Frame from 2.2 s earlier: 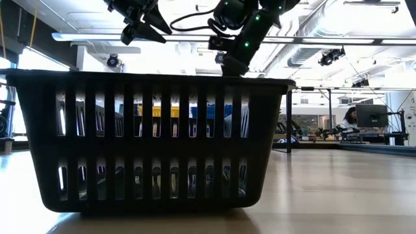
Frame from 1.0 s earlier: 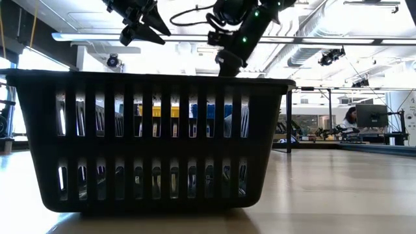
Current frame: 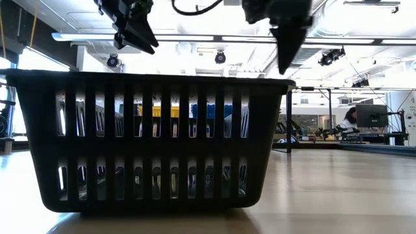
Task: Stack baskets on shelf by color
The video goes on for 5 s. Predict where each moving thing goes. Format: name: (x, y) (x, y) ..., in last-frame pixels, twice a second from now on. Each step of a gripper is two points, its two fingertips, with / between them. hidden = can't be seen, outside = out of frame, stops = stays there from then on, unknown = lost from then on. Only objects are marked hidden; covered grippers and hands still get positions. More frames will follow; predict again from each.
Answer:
robot's left gripper: (154, 53)/(157, 47) (155, 48)/(158, 41) (155, 40)/(156, 31) (154, 36)/(154, 26) (154, 36)/(154, 26) stops
robot's right gripper: (280, 75)/(281, 75) (359, 64)/(358, 63) outside outside outside outside outside outside outside outside outside

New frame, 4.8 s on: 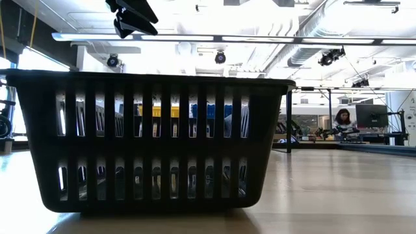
yellow plastic basket: hidden hidden (296, 52) (230, 51) (207, 47) (201, 47) (200, 48) (199, 61) (191, 77) (178, 95) (165, 113)
robot's left gripper: (156, 34)/(156, 24) (157, 36)/(157, 27) (157, 33)/(156, 25) (156, 25)/(152, 21) (168, 17)/(163, 16) (187, 34)/(183, 39) (188, 52)/(185, 57) (186, 56)/(185, 56) (170, 66)/(170, 66) (160, 67)/(160, 67) (155, 81)/(155, 81)
robot's right gripper: outside outside (312, 44)/(312, 44) (245, 48)/(245, 48) (227, 45)/(227, 45) (225, 48)/(225, 48) (223, 43)/(223, 43) (221, 43)/(222, 44) (221, 34)/(233, 40) (232, 20)/(242, 26) (234, 24)/(244, 29)

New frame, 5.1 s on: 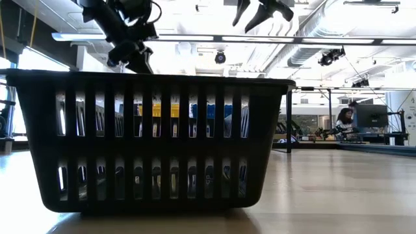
black plastic basket: (150, 140) (150, 140) (150, 140) (150, 140) (150, 140) (150, 140) (150, 140) (150, 140) (150, 140) (150, 140) (152, 130)
robot's left gripper: (155, 82)/(155, 82) (153, 92)/(153, 92) (155, 94)/(154, 95) (157, 87)/(155, 88) (146, 64)/(145, 60) (129, 49)/(125, 42) (127, 45)/(123, 35) (122, 42)/(119, 31) (121, 40)/(117, 28) (122, 43)/(119, 31) (122, 43)/(120, 32)
robot's right gripper: (234, 25)/(244, 31) (233, 26)/(243, 31) (232, 26)/(242, 32) (227, 23)/(236, 30) outside outside outside outside outside/(181, 28) (179, 77)/(179, 110) (171, 133)/(174, 138)

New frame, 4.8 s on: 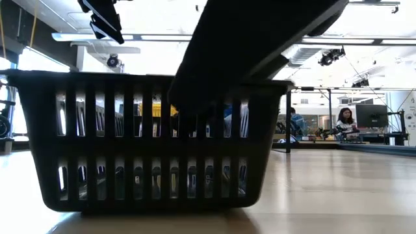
black plastic basket: (150, 140) (155, 115) (159, 81) (171, 40) (212, 18) (241, 4) (248, 17) (244, 44) (248, 74) (252, 96) (254, 104)
robot's left gripper: (122, 43)/(119, 32) (122, 43)/(119, 32) (123, 43)/(119, 32) (123, 43)/(119, 32) (124, 43)/(119, 33) (125, 46)/(122, 38) (125, 46)/(123, 38) stops
robot's right gripper: (170, 115)/(175, 129) (182, 146)/(182, 146) (159, 34)/(159, 34) (165, 8)/(165, 8) (209, 4)/(209, 4) outside (258, 1)/(258, 1) (251, 37)/(251, 37) (255, 71)/(255, 71) (260, 92)/(260, 92) (259, 98)/(259, 98)

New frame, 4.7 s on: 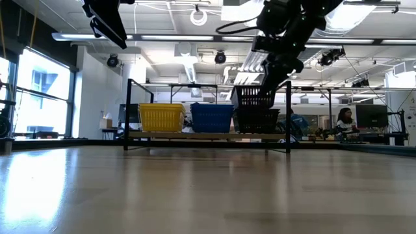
black plastic basket: (253, 99) (254, 108) (256, 116) stops
robot's left gripper: (125, 48)/(125, 40) (125, 48)/(125, 41) (125, 48)/(125, 41) (124, 47)/(122, 39) (119, 37)/(114, 24) (109, 39)/(100, 23) (105, 66)/(96, 53) stops
robot's right gripper: (259, 95)/(259, 95) (261, 101)/(261, 101) (261, 101)/(260, 101) (260, 80)/(260, 81) (235, 34)/(238, 38) outside outside outside (324, 11)/(322, 19) (319, 57)/(318, 62) (318, 70)/(318, 75)

